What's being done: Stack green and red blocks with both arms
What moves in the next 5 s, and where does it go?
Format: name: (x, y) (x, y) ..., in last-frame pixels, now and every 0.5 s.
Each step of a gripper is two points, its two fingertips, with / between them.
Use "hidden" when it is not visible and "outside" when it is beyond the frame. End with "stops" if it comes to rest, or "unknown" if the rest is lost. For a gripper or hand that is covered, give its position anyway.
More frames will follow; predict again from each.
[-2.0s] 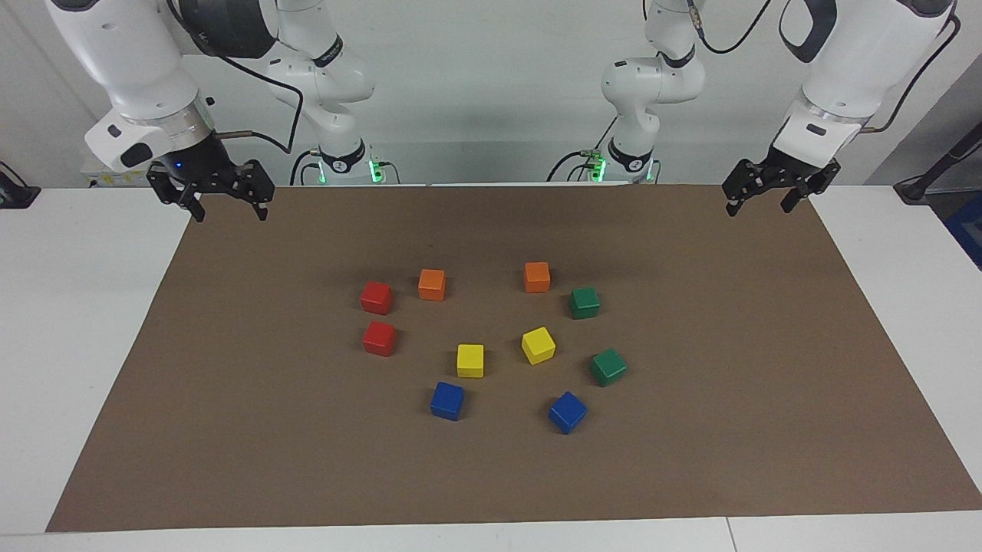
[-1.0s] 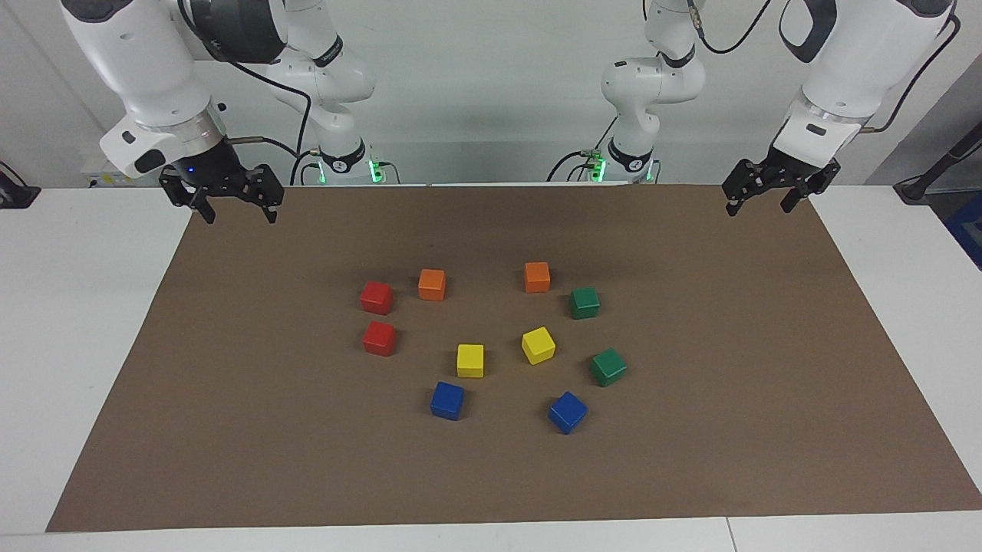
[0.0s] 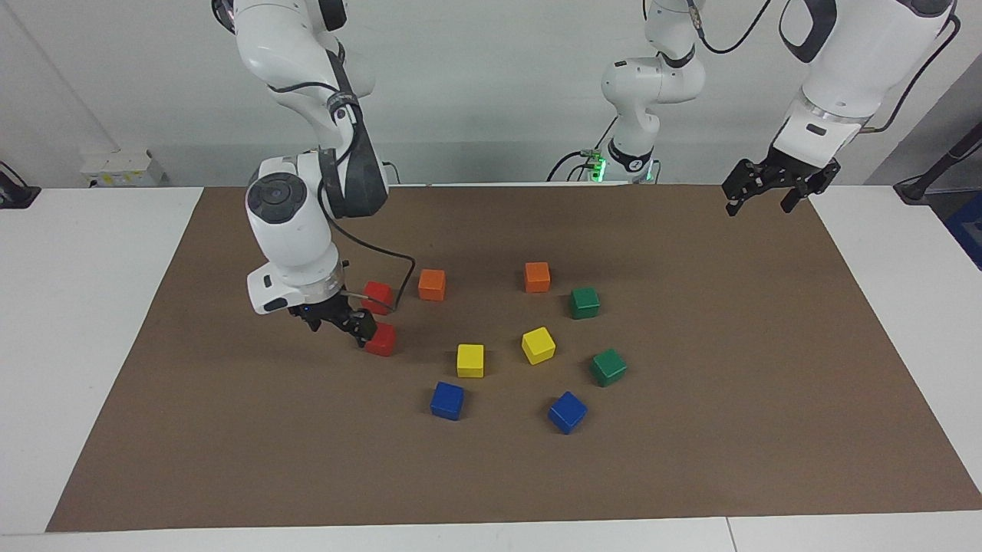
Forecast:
red block: (379, 339) (379, 339) (379, 339) (379, 339) (383, 340) (371, 345) (333, 354) (295, 363) (269, 370) stops
green block: (583, 302) (583, 302) (583, 302) (583, 302) (583, 302) (583, 302) (583, 302) (583, 302) (583, 302) (598, 304) (648, 312)
robot's left gripper: (735, 211)/(785, 207) (735, 211)/(785, 207) (735, 211)/(785, 207) (735, 211)/(785, 207) (731, 211)/(781, 208) (671, 248)/(718, 243) (587, 304)/(628, 300) (569, 314)/(608, 308) (570, 313)/(607, 307) (574, 312)/(596, 308) (686, 322)/(709, 320)
robot's right gripper: (321, 335)/(363, 349) (353, 346)/(395, 359) (359, 339)/(399, 352) (366, 339)/(401, 349) (372, 342)/(395, 348) (333, 353)/(358, 355) (248, 360)/(274, 361) (256, 371)/(282, 372) (257, 373)/(284, 373) (245, 366)/(291, 366) (307, 315)/(350, 325)

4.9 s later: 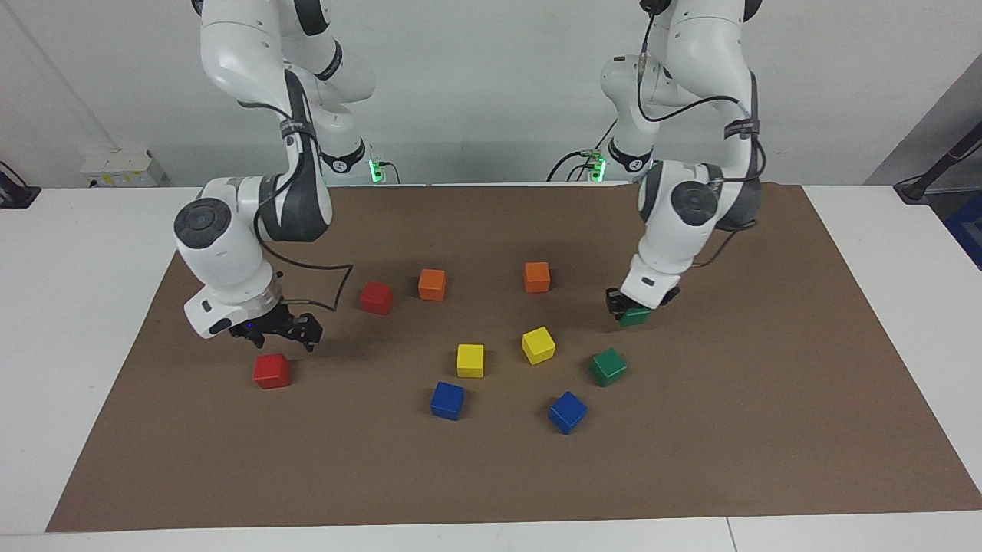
red block: (376, 297) (376, 297) (376, 297) (376, 297) (376, 297) (376, 297) (369, 299) (327, 312) (286, 330) (259, 355) (259, 362)
green block: (632, 310) (702, 321) (723, 331) stops
green block: (608, 366) (608, 366) (608, 366) (608, 366) (608, 366) (608, 366) (608, 366) (608, 366) (610, 366) (731, 322) (737, 321)
robot's left gripper: (658, 321)/(681, 318) (710, 334)/(733, 330) (713, 342)/(734, 338) (713, 346)/(751, 339) (650, 357)/(685, 338) (609, 384)/(640, 361) (603, 386)/(634, 364) (595, 384)/(626, 364) (612, 369)/(631, 356) (719, 324)/(745, 320) (728, 326)/(752, 324)
robot's right gripper: (287, 327)/(332, 335) (328, 299)/(368, 311) (349, 288)/(387, 298) (353, 288)/(391, 296) (354, 293)/(391, 299) (357, 296)/(390, 301) (362, 299)/(384, 303) (308, 314)/(334, 316) (271, 344)/(299, 340) (246, 359)/(275, 355) (246, 371)/(275, 368)

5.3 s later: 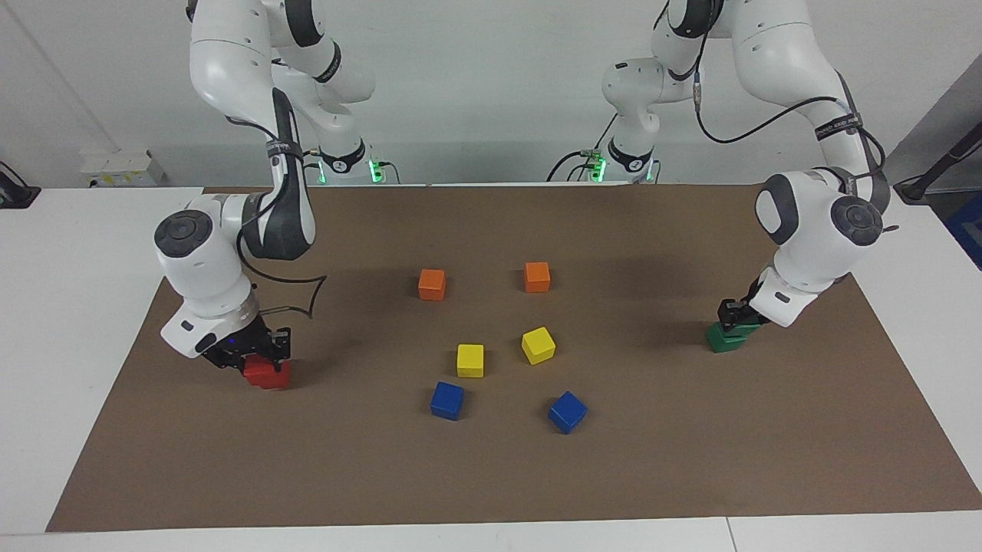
robot's left gripper: (728, 328)/(752, 326) (732, 331)/(755, 329) (732, 333)/(756, 330) (730, 334)/(753, 332) (722, 331)/(763, 327) (739, 287)/(782, 283) (753, 223)/(800, 219) (752, 218)/(800, 214) (746, 223)/(794, 221) (740, 212)/(788, 210) (738, 214)/(786, 212)
robot's right gripper: (247, 371)/(275, 367) (240, 371)/(269, 365) (245, 371)/(274, 365) (248, 371)/(276, 365) (240, 371)/(282, 362) (233, 369)/(283, 358) (220, 303)/(273, 293) (211, 241)/(265, 235) (209, 201)/(266, 198) (205, 196)/(261, 195) (191, 200)/(249, 201)

